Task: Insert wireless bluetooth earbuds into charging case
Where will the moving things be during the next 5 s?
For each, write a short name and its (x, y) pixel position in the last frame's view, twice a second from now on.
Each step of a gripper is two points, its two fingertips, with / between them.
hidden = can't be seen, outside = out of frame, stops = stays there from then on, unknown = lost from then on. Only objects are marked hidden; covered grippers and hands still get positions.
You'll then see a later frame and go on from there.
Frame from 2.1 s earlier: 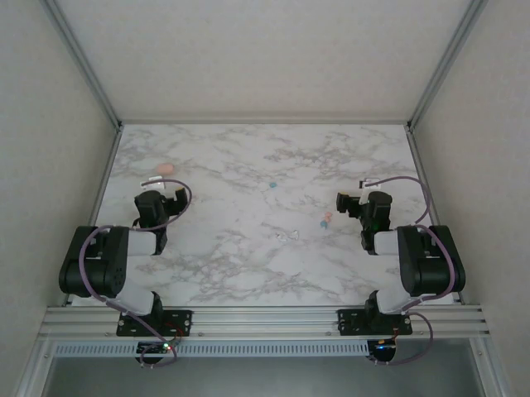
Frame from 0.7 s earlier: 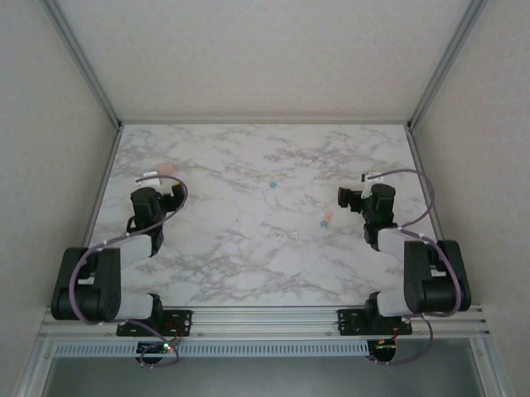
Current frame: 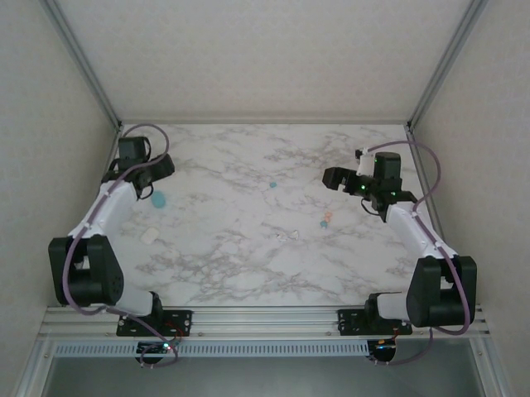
pink earbud charging case: hidden hidden (166, 169) (166, 169) (166, 169) (167, 169) (168, 170) (174, 173) (179, 177) (183, 180) (183, 181)
robot's left gripper: (144, 170)/(166, 164) (152, 172)/(171, 167) (152, 169)/(172, 161) (156, 174)/(172, 162) (162, 176)/(176, 166) (163, 176)/(174, 168) (165, 176)/(175, 169) (170, 181)/(181, 175) (176, 184)/(187, 177) (180, 187)/(191, 181) (177, 188)/(194, 179)
robot's right gripper: (323, 174)/(344, 177) (313, 178)/(331, 179) (315, 181)/(334, 183) (316, 183)/(336, 185) (316, 187)/(338, 191) stops

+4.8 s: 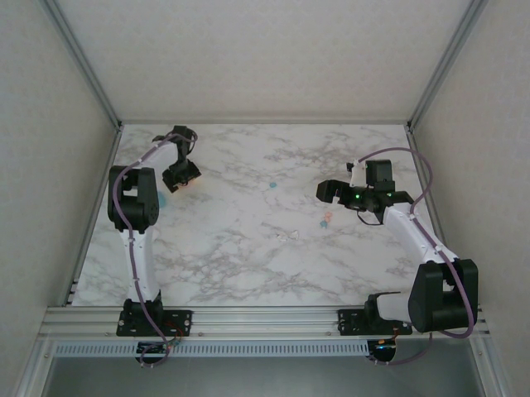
pink earbud charging case: (183, 181) (183, 181) (183, 181) (183, 181) (188, 183) (216, 198) (258, 222) stops
robot's left gripper: (178, 188)/(193, 180) (172, 186)/(192, 175) (174, 182)/(190, 172) (175, 183)/(191, 173) (180, 185)/(192, 178) (212, 204)/(225, 199) (248, 223)/(266, 219) (217, 204)/(245, 194) (170, 196)/(199, 185) stops
robot's right gripper: (317, 191)/(339, 195) (317, 191)/(339, 196) (317, 191)/(339, 196) (317, 193)/(339, 197) (317, 193)/(339, 198) (316, 193)/(338, 197) (313, 194)/(334, 197) (298, 198)/(314, 193) (260, 231)/(270, 214) (252, 229)/(259, 212) (254, 230)/(258, 218)

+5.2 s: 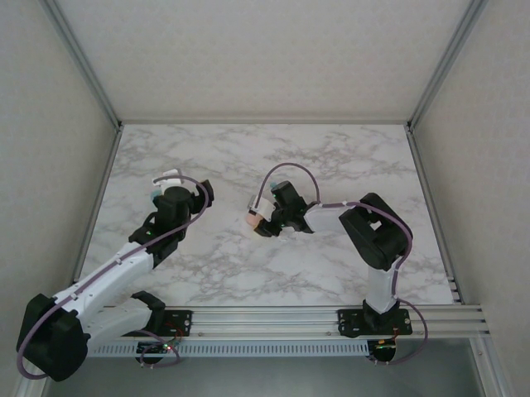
pink earbud charging case: (256, 220) (259, 202) (270, 187) stops
robot's left gripper: (172, 190)/(202, 183) (194, 180)/(222, 188) (236, 173)/(247, 196) (258, 182)/(262, 205) (263, 180)/(266, 199) (266, 186)/(267, 201) stops
robot's right gripper: (253, 228)/(256, 219) (257, 210)/(260, 200) (271, 197)/(271, 187) stops

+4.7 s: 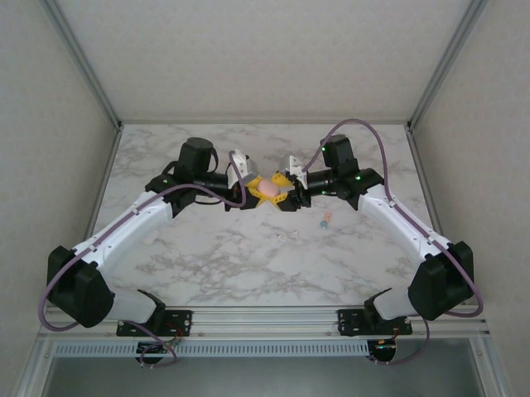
pink earbud charging case: (268, 188) (267, 187) (267, 187) (267, 185) (268, 185) (269, 180) (270, 175) (270, 172) (267, 170) (259, 165) (255, 163)
robot's left gripper: (265, 186)/(266, 197) (265, 186)/(266, 197) (264, 185)/(265, 200) (265, 185)/(266, 196) (266, 185)/(267, 196) (267, 171)/(270, 180) (269, 172)/(272, 181) (270, 179)/(273, 188) (266, 175)/(269, 184) (257, 171)/(262, 179) (253, 168)/(259, 176)
robot's right gripper: (269, 201)/(269, 185) (270, 199)/(270, 187) (270, 198)/(270, 187) (269, 197)/(269, 186) (273, 197)/(275, 176) (279, 192)/(286, 175) (277, 181)/(286, 168) (276, 169)/(286, 159) (283, 160)/(302, 144) (329, 178)/(344, 182) (326, 208)/(337, 211)

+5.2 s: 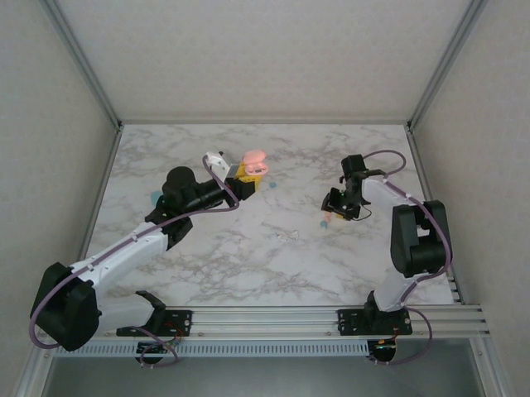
pink earbud: (329, 214) (328, 214) (328, 214) (327, 214) (320, 211) (313, 208) (307, 206) stops
robot's right gripper: (323, 209)/(334, 214) (321, 209)/(330, 213) (320, 212)/(329, 216) (316, 207)/(324, 211) (309, 203)/(317, 206) (305, 202)/(313, 205) (301, 200)/(310, 202) (302, 197)/(311, 199) (300, 200)/(308, 200) stops

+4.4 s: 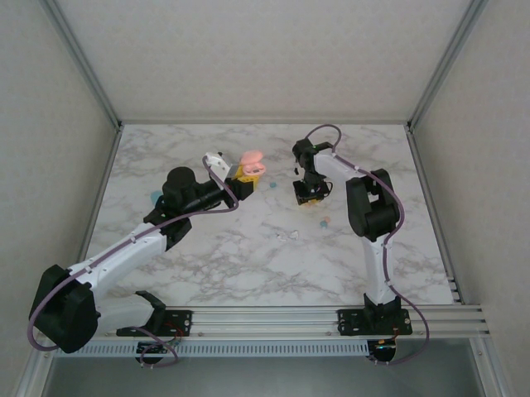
pink earbud charging case: (253, 163) (253, 163) (253, 164) (253, 164) (253, 164) (253, 165) (253, 165) (241, 160) (244, 162) (257, 165) (264, 167)
pink earbud: (310, 205) (310, 205) (310, 205) (310, 205) (310, 205) (310, 205) (310, 205) (286, 178) (282, 170) (276, 171) (273, 171)
robot's left gripper: (251, 168)/(257, 176) (251, 169)/(257, 177) (251, 169)/(257, 177) (251, 169)/(257, 177) (251, 169)/(257, 177) (251, 171)/(257, 178) (250, 170)/(256, 177) (236, 164)/(243, 170) (242, 168)/(248, 176) (255, 172)/(261, 181) (261, 170)/(266, 180)
robot's right gripper: (301, 203)/(308, 202) (302, 203)/(307, 202) (301, 204)/(307, 202) (301, 204)/(307, 202) (302, 205)/(308, 203) (302, 204)/(307, 203) (300, 203)/(303, 203) (281, 170)/(282, 172) (280, 166)/(280, 168) (278, 162)/(279, 164) (271, 166)/(273, 167)

